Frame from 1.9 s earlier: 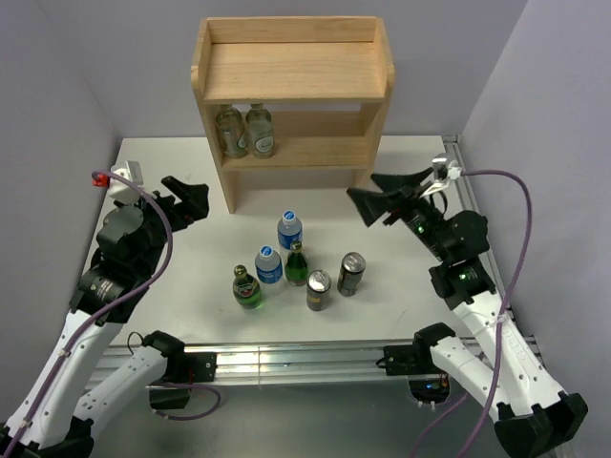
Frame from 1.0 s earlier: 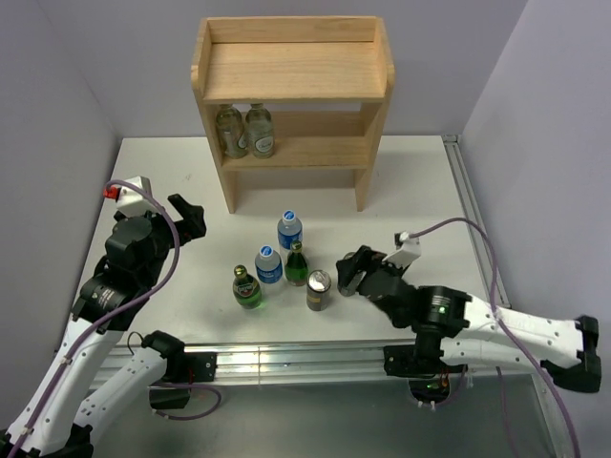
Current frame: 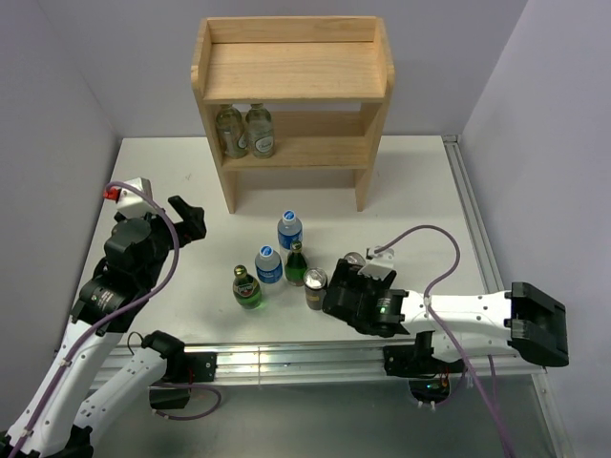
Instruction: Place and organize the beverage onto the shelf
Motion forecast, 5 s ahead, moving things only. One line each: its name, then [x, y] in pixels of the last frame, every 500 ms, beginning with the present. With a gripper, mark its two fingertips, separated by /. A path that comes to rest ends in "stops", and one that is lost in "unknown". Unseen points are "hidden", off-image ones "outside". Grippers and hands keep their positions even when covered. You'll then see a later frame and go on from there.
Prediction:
black and yellow can: [350, 274] [348, 269] [345, 263] [338, 212] [348, 155] [353, 128] stops
black and yellow can: [316, 289] [297, 292] [276, 312] [271, 317] stops
robot's right gripper: [337, 272]/[368, 279] [331, 273]/[361, 278] [334, 272]/[354, 276] [319, 210]/[342, 215] [332, 150]/[354, 155] [338, 144]/[359, 149] [337, 137]/[367, 145] [335, 141]/[367, 150] [322, 162]/[357, 168] [296, 236]/[332, 236] [265, 330]/[300, 323]

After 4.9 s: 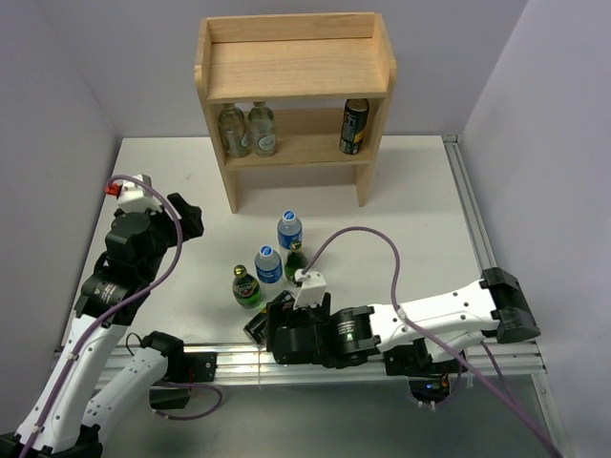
black and yellow can: [271, 317] hidden hidden [284, 313] hidden hidden hidden hidden [300, 193] hidden [330, 167]
robot's right gripper: [267, 327]/[302, 321] [253, 328]/[287, 326] [246, 321]/[279, 322] [267, 308]/[297, 318] [288, 307]/[318, 318] [293, 305]/[313, 311] [302, 317]/[323, 324] [306, 281]/[330, 287] [293, 187]/[321, 193] [320, 164]/[349, 159] [312, 160]/[338, 155]

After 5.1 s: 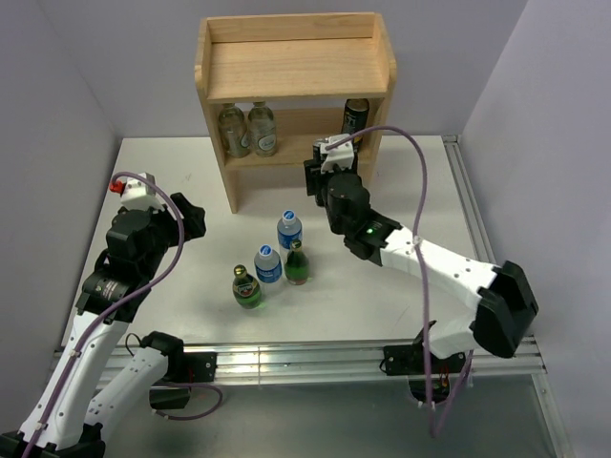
black and yellow can: [330, 167] [320, 143] [323, 129] [331, 121] stops
robot's right gripper: [312, 165]/[337, 160] [304, 136]/[329, 135] [309, 116]/[333, 118] [324, 107]/[346, 110] [325, 108]/[347, 112] [320, 113]/[347, 118] [316, 119]/[345, 124] [316, 133]/[344, 137] [315, 146]/[343, 149] [313, 163]/[341, 164] [330, 172]/[359, 173]

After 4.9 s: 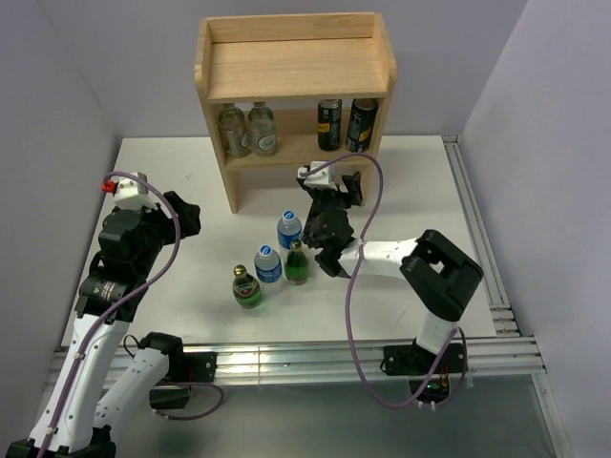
green glass bottle: [296, 265] [296, 265] [296, 265] [296, 265] [297, 264] [298, 262] [303, 263] [308, 264] [321, 211] [335, 102] [341, 46]
robot's right gripper: [329, 170]/[358, 171] [331, 196]/[364, 199] [307, 272]/[335, 267] [290, 298]/[320, 289] [289, 278]/[319, 271] [285, 266]/[314, 259] [287, 257]/[312, 254] [297, 262]/[322, 258] [298, 222]/[329, 219] [328, 92]/[365, 97] [317, 54]/[350, 56]

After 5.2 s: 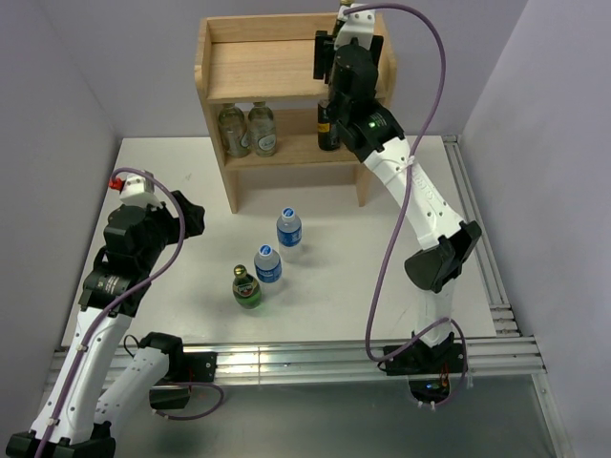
green glass bottle: [342, 40] [358, 37] [365, 37] [366, 39] [368, 40] [373, 44] stops
robot's right gripper: [330, 49]/[363, 52] [350, 45]/[382, 50] [346, 43]/[384, 50] [345, 50]/[384, 58] [354, 49]/[395, 59] [364, 65]/[405, 78] [358, 78]/[387, 86] [354, 73]/[382, 79] [347, 76]/[386, 84] [335, 122]/[376, 128] [305, 253]/[337, 246]

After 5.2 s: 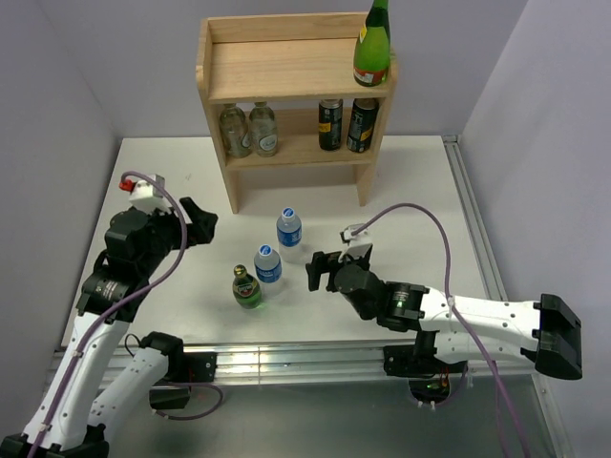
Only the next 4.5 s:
green glass bottle: [246, 288] [246, 288] [246, 288] [246, 288] [246, 287] [246, 284] [247, 282] [246, 281] hidden [254, 74]
robot's left gripper: [183, 219]/[215, 215] [207, 254]/[234, 254] [221, 263]/[250, 255] [231, 284]/[262, 275] [233, 293]/[264, 286] [234, 284]/[264, 277] [237, 280]/[262, 272] [248, 269]/[276, 266] [242, 141]/[275, 140] [249, 87]/[279, 88]
robot's right gripper: [307, 264]/[339, 258] [310, 271]/[341, 268] [316, 274]/[346, 271] [329, 280]/[358, 278] [331, 279]/[360, 278] [328, 281]/[357, 280] [330, 281]/[359, 280] [332, 279]/[360, 279] [336, 277]/[364, 277] [337, 279]/[365, 279]

